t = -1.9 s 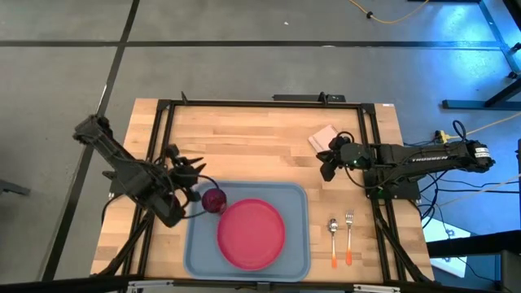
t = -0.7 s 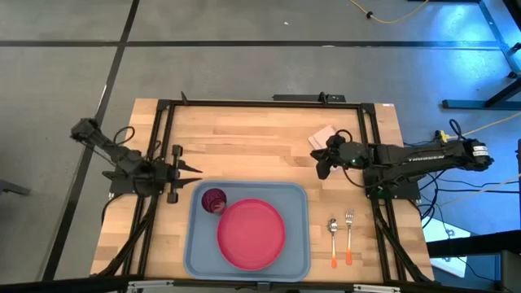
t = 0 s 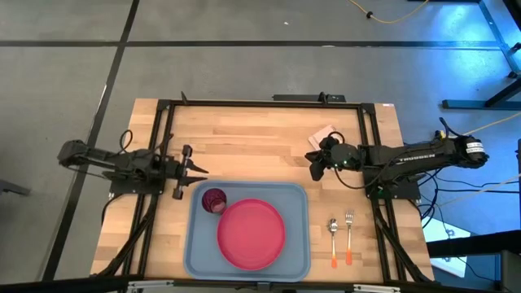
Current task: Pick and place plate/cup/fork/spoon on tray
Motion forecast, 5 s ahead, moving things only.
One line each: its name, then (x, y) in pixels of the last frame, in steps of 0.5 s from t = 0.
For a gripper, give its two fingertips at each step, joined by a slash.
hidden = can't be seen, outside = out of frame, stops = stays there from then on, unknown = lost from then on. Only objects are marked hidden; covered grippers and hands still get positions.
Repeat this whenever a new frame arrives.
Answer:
robot's left gripper: (208, 173)/(208, 178) (210, 171)/(209, 176) (210, 164)/(210, 168) stops
robot's right gripper: (305, 157)/(306, 155) (305, 172)/(306, 170) (311, 203)/(311, 202) (339, 237)/(341, 236) (344, 239)/(346, 239) (354, 238)/(357, 238) (360, 228)/(364, 228) (352, 239)/(356, 238) (365, 236)/(368, 235) (363, 237)/(366, 237) (347, 237)/(349, 237)

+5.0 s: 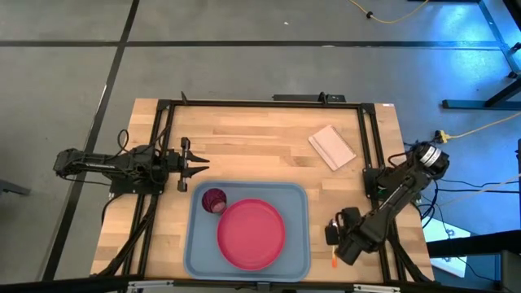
fork with orange handle: hidden (349, 238) (349, 238) (349, 238) (349, 238) (348, 236) (329, 235) (306, 233) (300, 234) stops
robot's right gripper: (347, 237)/(349, 237) (346, 235)/(349, 235) (348, 233)/(351, 233) (347, 233)/(350, 233) (344, 230)/(346, 230) (346, 228)/(346, 228) (331, 223)/(331, 223) (299, 223)/(299, 223) stops

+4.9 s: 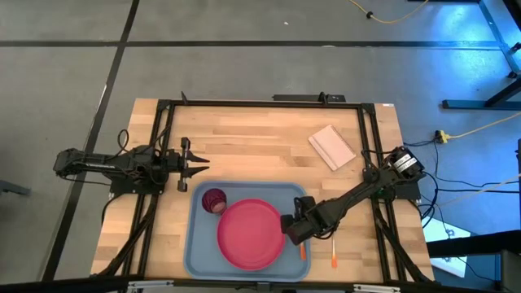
robot's right gripper: (299, 226)/(300, 225) (298, 225)/(300, 225) (298, 224)/(299, 224) (297, 223)/(299, 223) (297, 221)/(298, 220) (298, 222)/(300, 222) (296, 224)/(302, 223) (299, 216)/(304, 215) (322, 239)/(329, 239) (327, 250)/(333, 251) (332, 244)/(338, 245)

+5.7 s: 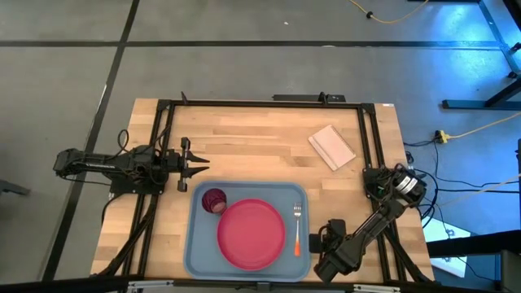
robot's right gripper: (330, 242)/(337, 242) (328, 240)/(335, 241) (327, 237)/(332, 238) (327, 236)/(332, 237) (327, 235)/(331, 236) (328, 238)/(332, 238) (331, 238)/(336, 239) (328, 239)/(333, 239) (328, 235)/(328, 235) (332, 237)/(333, 237) (329, 240)/(337, 240)

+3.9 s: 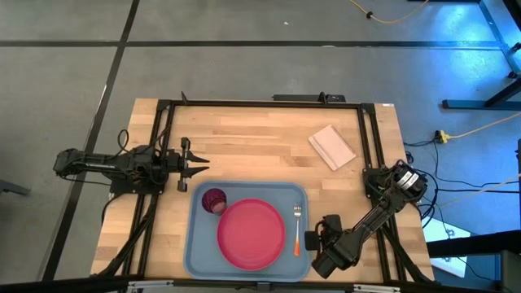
robot's right gripper: (327, 236)/(328, 236) (332, 237)/(333, 237) (327, 237)/(335, 237) (326, 243)/(335, 243) (327, 239)/(334, 239) (328, 239)/(330, 238) (326, 234)/(326, 234) (300, 225)/(300, 225) (290, 229)/(290, 229) stops

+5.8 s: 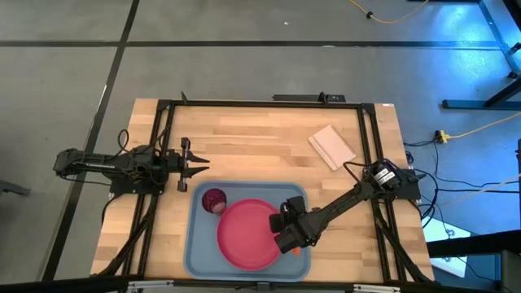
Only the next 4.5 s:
robot's right gripper: (289, 214)/(291, 214) (286, 212)/(287, 212) (286, 214)/(287, 213) (286, 215)/(287, 214) (287, 214)/(288, 213) (288, 214)/(289, 214) (288, 215)/(289, 214) (288, 216)/(289, 216) (273, 226)/(273, 225) (262, 236)/(262, 235)

